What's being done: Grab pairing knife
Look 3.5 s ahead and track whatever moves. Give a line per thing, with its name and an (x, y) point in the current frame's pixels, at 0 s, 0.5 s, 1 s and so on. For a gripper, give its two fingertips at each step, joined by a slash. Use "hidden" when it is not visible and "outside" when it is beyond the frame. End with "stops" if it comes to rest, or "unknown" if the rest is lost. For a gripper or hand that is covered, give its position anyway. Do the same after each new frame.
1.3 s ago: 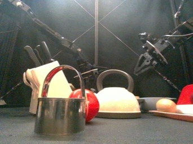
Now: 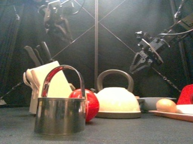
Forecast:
robot's left gripper: (73, 38)/(75, 31) (59, 32)/(59, 22) (51, 21)/(52, 12) (44, 31)/(49, 20) (31, 35)/(35, 25) (26, 42)/(29, 32) (25, 47)/(28, 40) (30, 49)/(34, 42)
robot's right gripper: (132, 67)/(136, 70) (129, 73)/(134, 76) (127, 74)/(132, 77) stops

